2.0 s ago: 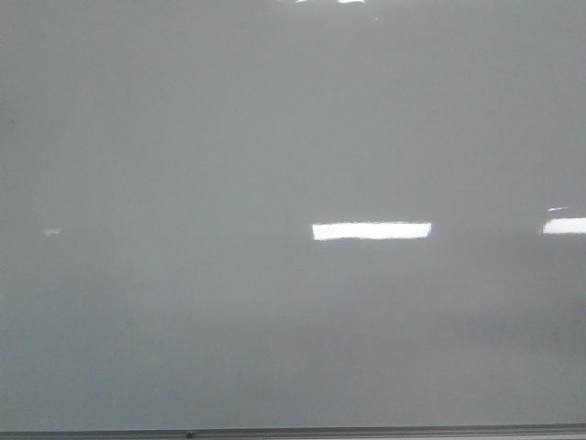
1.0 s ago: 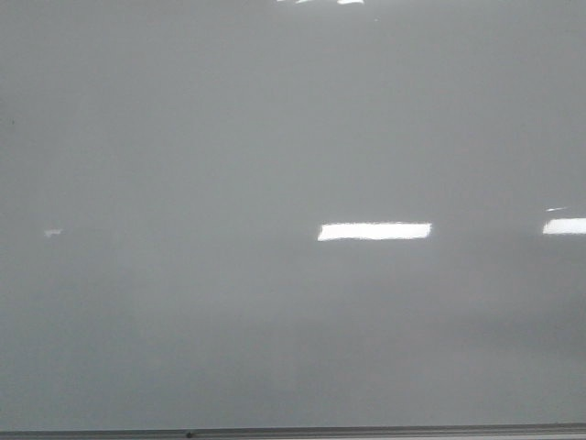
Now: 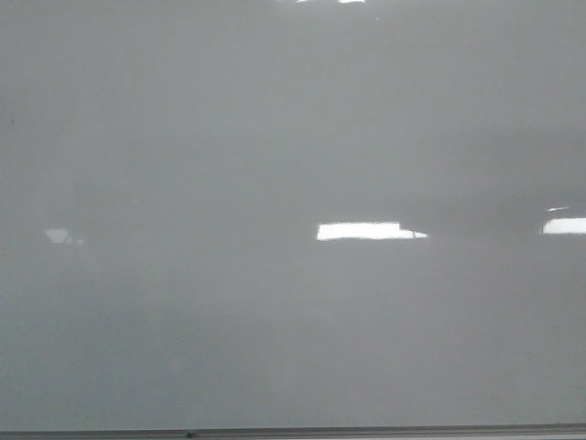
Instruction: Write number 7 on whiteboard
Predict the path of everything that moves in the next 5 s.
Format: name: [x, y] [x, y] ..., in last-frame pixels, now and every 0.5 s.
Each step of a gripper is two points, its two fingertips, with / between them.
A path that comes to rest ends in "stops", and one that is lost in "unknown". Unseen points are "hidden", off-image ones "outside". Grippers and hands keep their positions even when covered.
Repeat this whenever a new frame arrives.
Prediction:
left gripper: outside outside outside outside outside outside outside outside [158, 145]/[138, 106] [168, 151]/[147, 110] [165, 149]/[144, 108]
right gripper: outside outside outside outside outside outside outside outside [535, 105]/[535, 40] [316, 44]/[291, 15] [242, 14]/[208, 2]

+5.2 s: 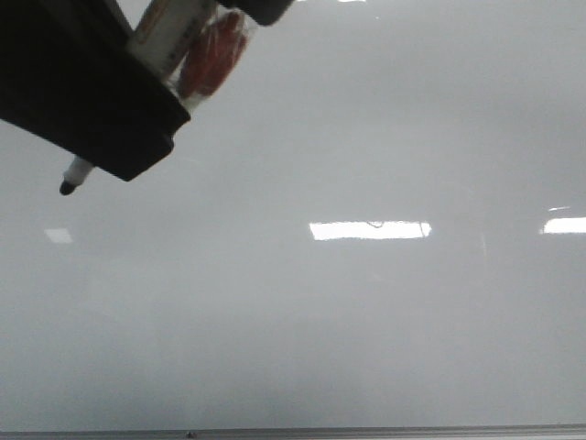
black-tipped whiteboard marker with taped red piece: [152, 59] [194, 53] [190, 37] [186, 94] [187, 101] [197, 100] [249, 86] [305, 88] [228, 202] [187, 206] [99, 60]
right gripper: [249, 11]/[215, 0] [287, 6]/[257, 0] [280, 0]/[253, 0] [217, 71]/[203, 56] [206, 86]/[195, 73] [216, 88]/[205, 75] [272, 72]/[261, 60] [331, 72]/[321, 59] [249, 187]/[238, 174] [210, 194]/[198, 180] [151, 77]/[135, 57]

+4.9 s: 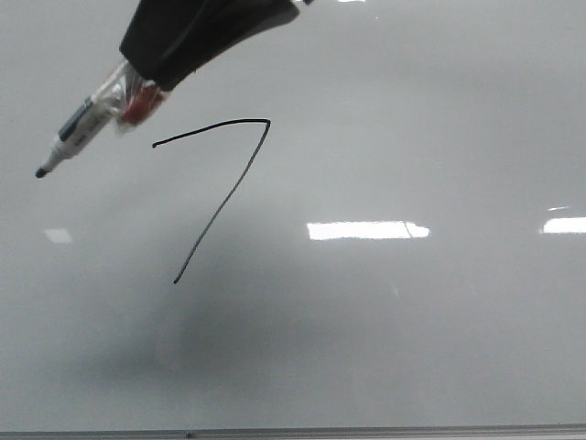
black-tipped whiteboard marker with taped red piece: [112, 95] [48, 2] [5, 8] [5, 16] hidden hidden hidden hidden hidden hidden hidden
left gripper: outside outside outside [56, 20]/[38, 4] [15, 15]/[2, 4] outside outside outside outside outside outside

